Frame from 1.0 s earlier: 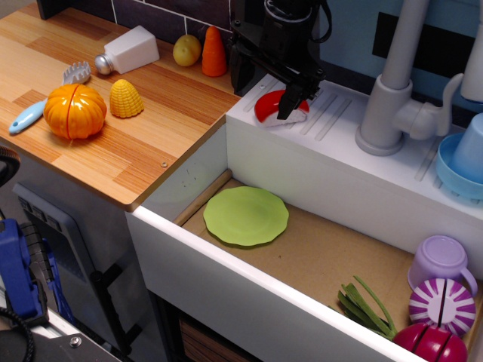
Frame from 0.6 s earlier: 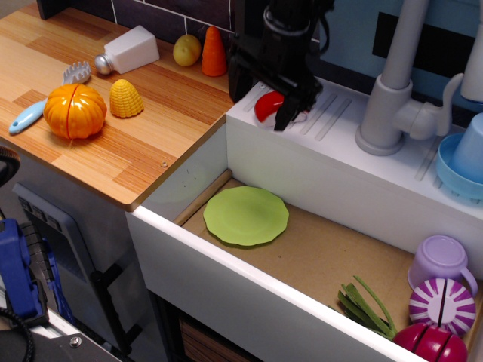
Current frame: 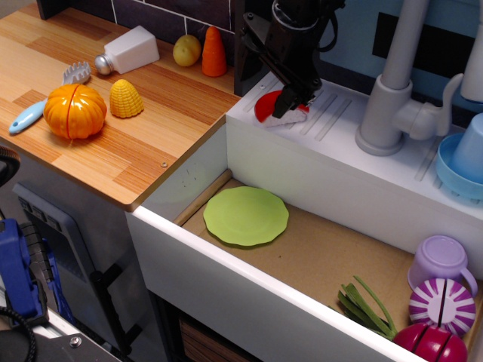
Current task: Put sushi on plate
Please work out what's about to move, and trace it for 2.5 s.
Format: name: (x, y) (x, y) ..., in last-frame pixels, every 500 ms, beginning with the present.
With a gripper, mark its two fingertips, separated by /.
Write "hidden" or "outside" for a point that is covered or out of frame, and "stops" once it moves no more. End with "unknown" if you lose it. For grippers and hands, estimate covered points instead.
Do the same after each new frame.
red and white sushi: (281, 108) (282, 107) (285, 104) (290, 99) (284, 106) (264, 135)
black gripper: (242, 84)/(276, 117) (261, 77)/(292, 112) (261, 93)/(289, 123) (264, 101)/(288, 122) (256, 114)/(283, 132) (234, 145)/(265, 162)

